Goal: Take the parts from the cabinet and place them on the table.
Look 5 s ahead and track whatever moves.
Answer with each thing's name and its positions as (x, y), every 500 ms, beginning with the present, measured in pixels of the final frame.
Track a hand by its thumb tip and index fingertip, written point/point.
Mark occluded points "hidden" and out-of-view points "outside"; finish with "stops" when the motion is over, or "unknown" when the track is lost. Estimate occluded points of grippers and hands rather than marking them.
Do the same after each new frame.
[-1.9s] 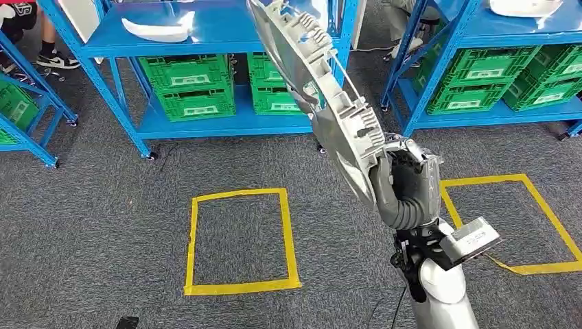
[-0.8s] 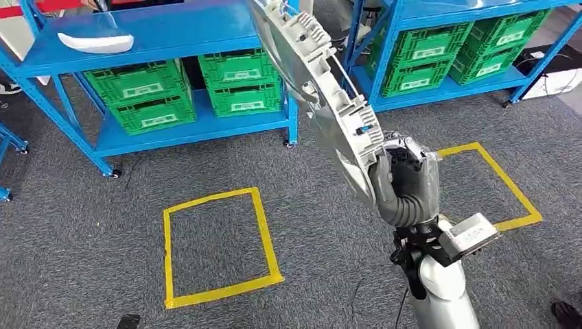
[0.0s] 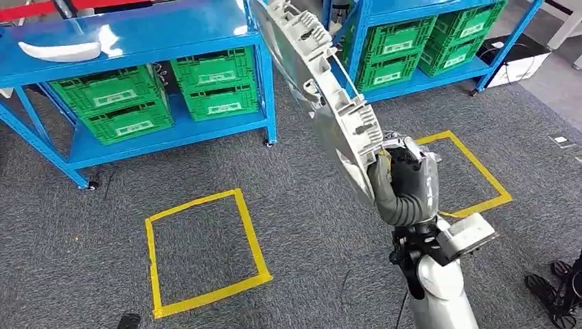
grey plastic panel part: (316, 88) (316, 88) (314, 91) (313, 91) (312, 95) (313, 95) (314, 95) (315, 95) (315, 95) (316, 101) (318, 91)

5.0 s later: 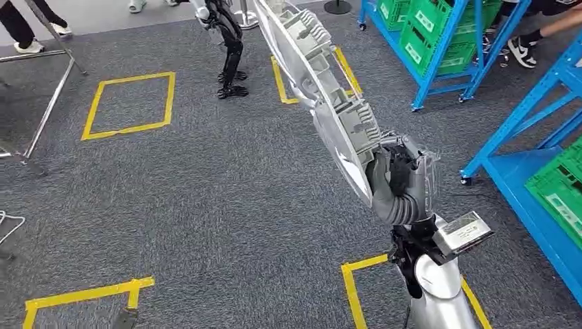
grey plastic panel part: (318, 91) (320, 93) (321, 95) (322, 96) (321, 94) (322, 92) (323, 91) (321, 96) (312, 100) (291, 106) (282, 113)
right robot hand: (379, 153)/(376, 139) (382, 154)/(379, 140) (384, 156)/(381, 141) (385, 157)/(382, 142) (382, 157)/(380, 142) (384, 156)/(381, 141) (386, 156)/(383, 141) (384, 158)/(381, 143) (377, 158)/(375, 144) (362, 160)/(359, 146) (352, 165)/(348, 150)

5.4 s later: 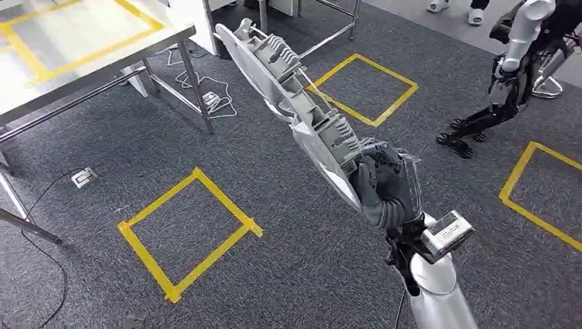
grey plastic panel part: (292, 109) (293, 111) (293, 112) (291, 112) (289, 113) (293, 109) (284, 115) (296, 118) (306, 115) (317, 108) (332, 95)
right robot hand: (362, 164)/(358, 148) (361, 166)/(357, 150) (360, 167)/(356, 151) (360, 166)/(356, 150) (359, 166)/(356, 150) (360, 163)/(356, 148) (356, 168)/(351, 154) (356, 160)/(353, 147) (364, 155)/(361, 143) (373, 148)/(370, 137) (384, 137)/(381, 126)
human hand: outside outside outside outside outside (20, 137)/(25, 140) (27, 128)/(33, 134) (47, 115)/(51, 121) (53, 113)/(57, 116) stops

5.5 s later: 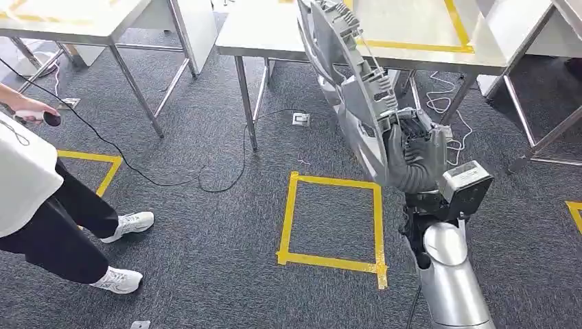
grey plastic panel part: (346, 82) (346, 88) (334, 87) (331, 84) (329, 82) (331, 86) (323, 85) (303, 92) (247, 136) (199, 174) (187, 187)
right robot hand: (396, 126)/(393, 115) (394, 135)/(392, 123) (386, 133)/(384, 121) (381, 129)/(379, 117) (379, 126)/(377, 114) (380, 126)/(378, 114) (373, 126)/(371, 113) (357, 131)/(355, 118) (314, 160)/(309, 151) (279, 185)/(271, 178) (275, 194)/(266, 189)
human hand: (55, 113)/(59, 116) (56, 114)/(60, 118) (53, 115)/(58, 119) (23, 134)/(27, 138) outside outside outside outside outside outside outside

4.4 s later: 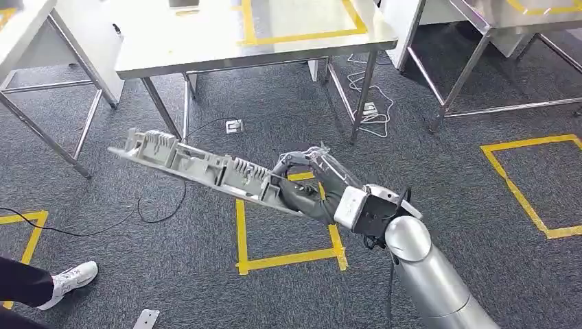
grey plastic panel part: (202, 171) (190, 184) (182, 192) stops
right robot hand: (280, 184)/(272, 176) (276, 193)/(267, 187) (274, 199)/(266, 192) stops

